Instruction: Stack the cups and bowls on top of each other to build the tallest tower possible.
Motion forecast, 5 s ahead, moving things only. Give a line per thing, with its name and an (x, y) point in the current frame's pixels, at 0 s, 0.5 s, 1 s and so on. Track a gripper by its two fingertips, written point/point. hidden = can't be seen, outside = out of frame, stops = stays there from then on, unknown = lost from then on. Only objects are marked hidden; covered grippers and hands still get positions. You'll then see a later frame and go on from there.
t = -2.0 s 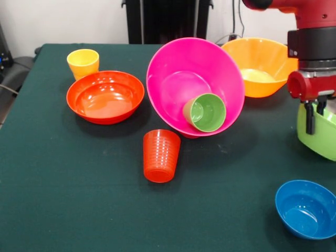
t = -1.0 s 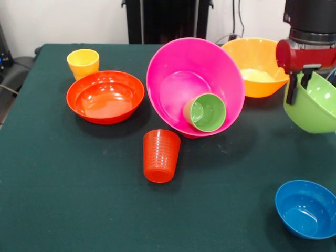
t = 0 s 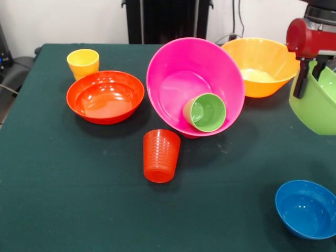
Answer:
light green bowl: (327, 99) (331, 92) (333, 96) (321, 112) (303, 125) (289, 128) (281, 127) (253, 117) (228, 110) (219, 106) (220, 104)
robot gripper: (297, 98)/(308, 98) (300, 90)/(312, 90) (303, 91)/(317, 92) (282, 108)/(297, 109) (256, 123)/(271, 124) (240, 127)/(255, 128) (231, 125)/(247, 126) (204, 113)/(220, 115) (179, 106)/(195, 107) (172, 101)/(187, 103) (175, 99)/(190, 101)

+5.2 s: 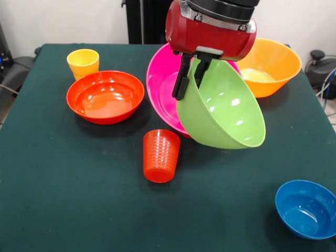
light green bowl: (221, 104) (223, 106) (222, 105) (222, 103) (223, 103) (223, 102) (219, 99) (208, 94) (199, 92) (204, 92) (212, 92)
robot gripper: (177, 99)/(192, 101) (180, 102)/(194, 104) (181, 102)/(194, 104) (181, 100)/(195, 102) (183, 100)/(196, 102) (183, 99)/(196, 101) (180, 95)/(193, 97) (168, 88)/(180, 91) (157, 85)/(169, 89) (162, 87)/(175, 90) (171, 88)/(184, 91)

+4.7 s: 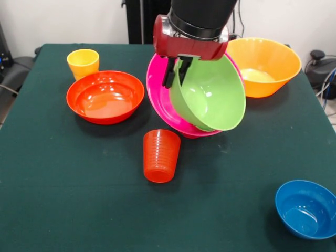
light green bowl: (207, 91) (216, 92) (219, 90) (220, 90) (213, 89) (219, 84) (237, 82) (251, 83) (253, 81) (251, 83) (247, 90)
small green cup: (205, 112) (205, 112) (201, 107) (201, 107) (198, 106) (201, 104) (206, 105) (205, 111) stops
robot gripper: (166, 87)/(178, 90) (175, 89)/(187, 91) (179, 88)/(191, 90) (177, 88)/(189, 90) (170, 89)/(181, 90) (175, 89)/(186, 89) (196, 90)/(207, 89) (211, 94)/(223, 91) (211, 93)/(223, 89) (211, 97)/(223, 93) (209, 102)/(220, 99)

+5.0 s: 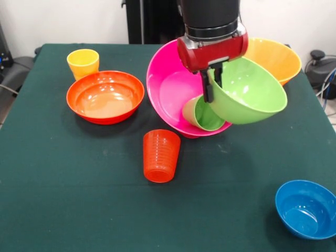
light green bowl: (247, 90) (259, 99) (259, 102) (253, 103) (248, 103) (239, 104) (227, 104) (213, 102) (217, 96) (236, 94) (242, 93)
robot gripper: (209, 102)/(220, 99) (218, 110)/(230, 108) (217, 114)/(230, 111) (211, 114)/(224, 112) (205, 114)/(218, 112) (197, 115)/(209, 113) (184, 117)/(197, 114) (169, 115)/(182, 113) (175, 111)/(187, 108) (199, 110)/(211, 105) (205, 110)/(217, 104)

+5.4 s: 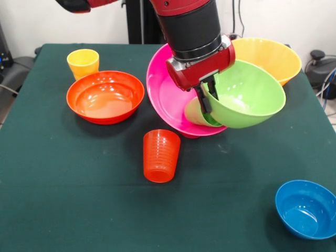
light green bowl: (245, 94) (250, 91) (247, 88) (241, 90) (241, 91) (237, 83) (239, 78) (251, 76) (254, 76) (249, 78) (236, 83)
robot gripper: (207, 112)/(219, 106) (213, 112)/(225, 105) (212, 110)/(223, 103) (205, 113)/(217, 106) (204, 114)/(216, 106) (199, 107)/(211, 99) (203, 104)/(215, 96) (219, 104)/(230, 94) (223, 105)/(233, 95) (217, 108)/(228, 98) (203, 111)/(214, 102)

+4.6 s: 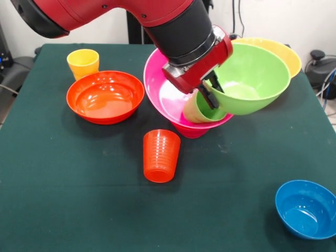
light green bowl: (247, 79) (235, 83) (229, 85) (222, 84) (218, 86) (222, 92) (227, 83) (228, 85) (218, 87) (207, 87) (201, 85)
small green cup: (206, 104) (206, 104) (206, 104) (206, 104) (206, 104) (206, 104) (206, 104) (206, 104) (201, 103) (197, 103) (195, 103)
robot gripper: (215, 108)/(226, 98) (201, 112)/(213, 102) (195, 113)/(206, 104) (188, 112)/(199, 102) (187, 112)/(198, 103) (193, 115)/(204, 107) (201, 104)/(212, 97) (203, 105)/(213, 98) (193, 109)/(203, 101) (178, 108)/(189, 101) (171, 107)/(182, 100)

